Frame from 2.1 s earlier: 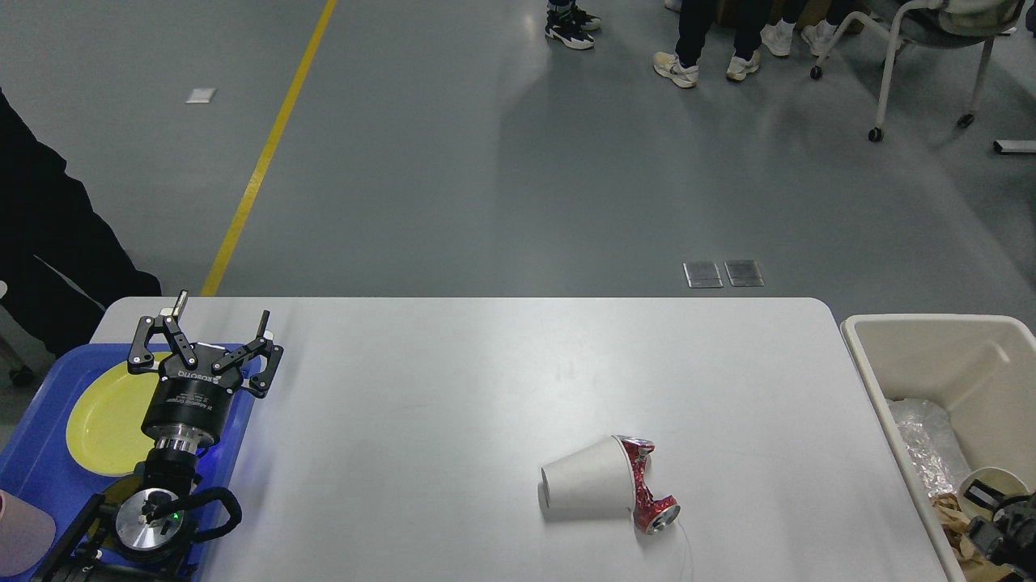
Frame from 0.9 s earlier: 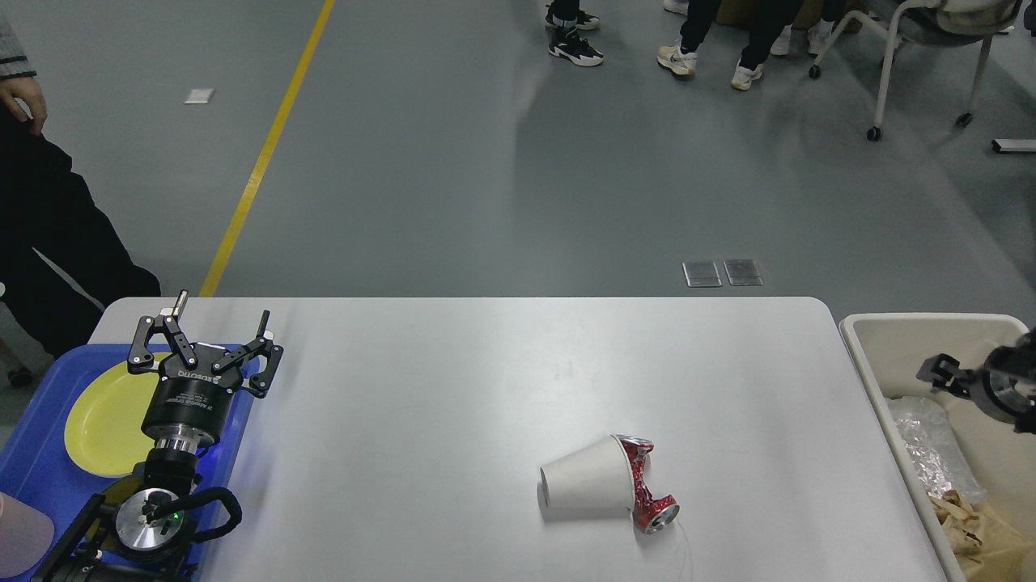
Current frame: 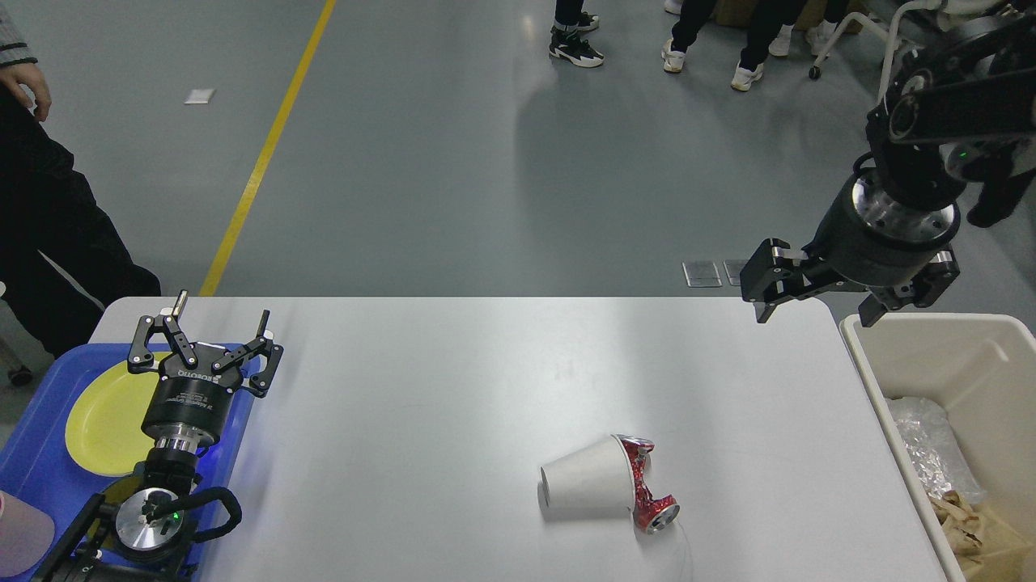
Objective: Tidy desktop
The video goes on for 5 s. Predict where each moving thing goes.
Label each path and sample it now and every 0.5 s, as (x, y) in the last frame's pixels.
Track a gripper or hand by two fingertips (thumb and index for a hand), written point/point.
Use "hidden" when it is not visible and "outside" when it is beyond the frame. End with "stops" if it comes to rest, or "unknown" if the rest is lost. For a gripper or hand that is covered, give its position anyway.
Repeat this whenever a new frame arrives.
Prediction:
white paper cup: (589, 479) (589, 479) (589, 479) (589, 479) (589, 479) (589, 479) (589, 479) (589, 479) (595, 476) (591, 460) (614, 407)
bystander's hand: (31, 107)/(41, 121) (23, 76)/(34, 82) (23, 48)/(31, 61) (88, 40)/(93, 53) (109, 41)/(114, 50) (125, 43)/(128, 56) (135, 37)/(138, 48) stops
robot's right gripper: (748, 324)/(843, 325) (729, 336)/(824, 335) (716, 342)/(809, 340) (649, 359)/(725, 351) (624, 425)/(666, 372) (608, 509)/(616, 442) (595, 502)/(597, 439) (585, 503)/(589, 443) (603, 499)/(605, 450) (602, 466)/(602, 466) (597, 439)/(597, 439)

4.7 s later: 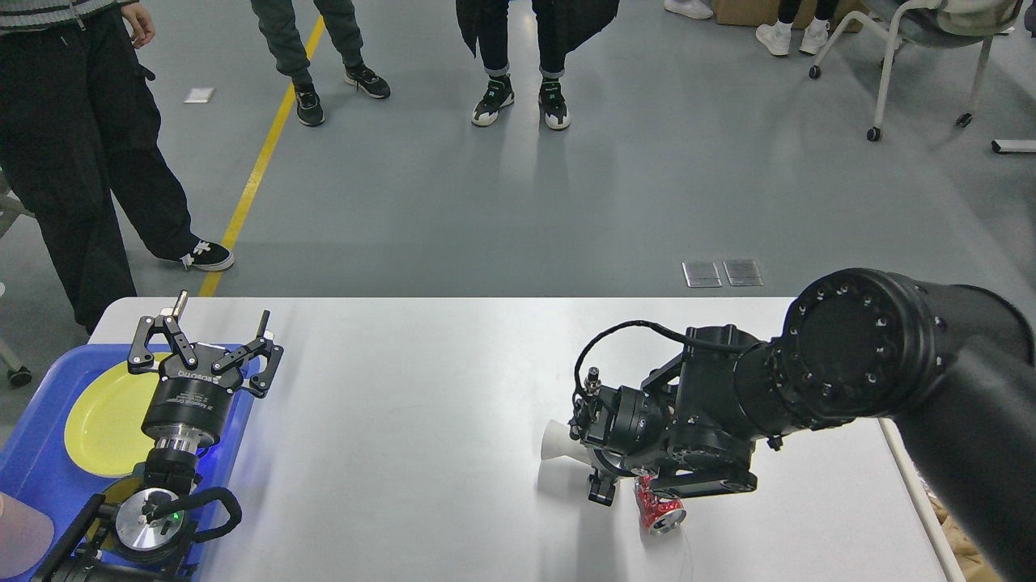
white paper cup: (589, 448) (628, 384) (673, 328) (747, 300) (858, 274) (945, 303) (1011, 344) (1014, 416) (1005, 468) (958, 473) (915, 433)
robot's right gripper: (601, 455)/(601, 455) (605, 413)/(605, 413) (667, 348)/(667, 348) (702, 333)/(702, 333) (831, 291)/(831, 291) (977, 299)/(977, 299) (1013, 363)/(1013, 363) (1006, 436)/(1006, 436) (976, 478)/(1026, 505) (958, 464)/(1030, 503) (967, 432)/outside

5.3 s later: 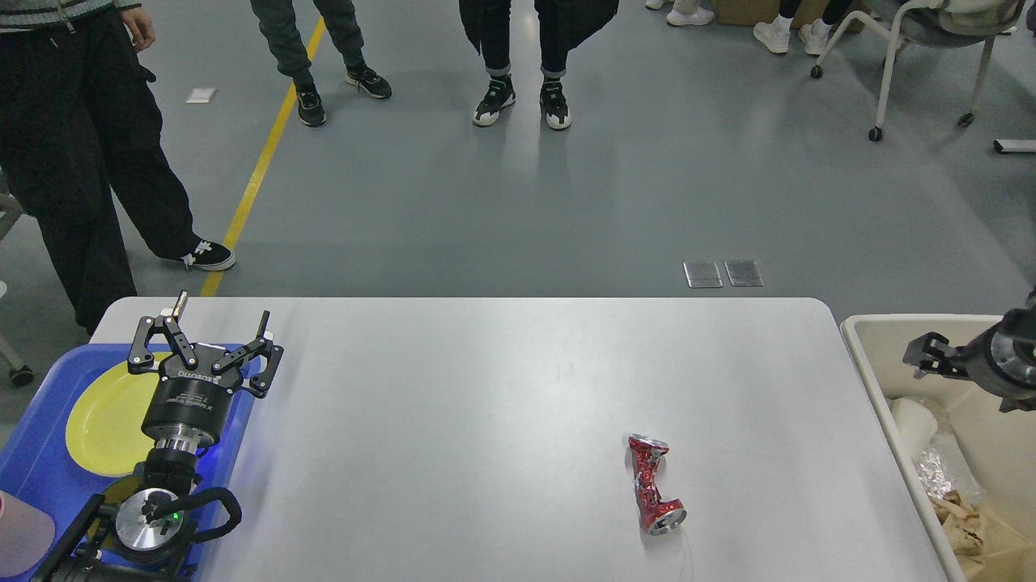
crushed red can: (652, 485) (652, 485) (652, 485) (652, 485) (652, 485) (652, 485) (652, 485) (652, 485) (653, 485) (666, 478) (717, 445)
robot's right gripper: (922, 374)/(1000, 404) (795, 299)/(883, 308) (690, 313)/(785, 310) (685, 321)/(777, 320) (681, 329)/(772, 329) (652, 406)/(727, 404) (620, 461)/(684, 459) (620, 459)/(678, 461) (635, 466)/(666, 468) (644, 468)/(644, 468) (659, 465)/(659, 465)

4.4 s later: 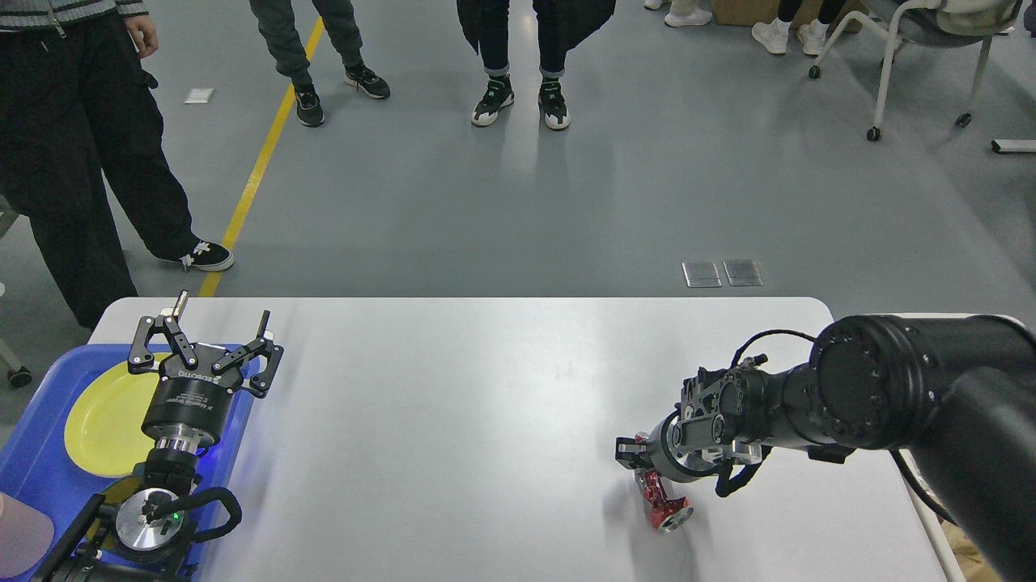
crushed red can: (657, 483) (708, 450) (760, 417) (834, 381) (963, 404) (1011, 473) (997, 496) hidden hidden hidden hidden
bystander's hand: (136, 45)/(139, 57) (123, 48)/(128, 59) (110, 51)/(116, 61) (57, 25)/(63, 34) outside outside outside outside outside outside outside
robot's right gripper: (645, 468)/(645, 468) (652, 467)/(652, 467) (726, 404)/(726, 404) (773, 358)/(773, 358) (957, 353)/(957, 353) (1031, 450)/(1031, 450) (984, 493)/(984, 493) (962, 452)/(1032, 496) (950, 400)/(1009, 446) (962, 227)/(924, 285) (939, 224)/(870, 266)

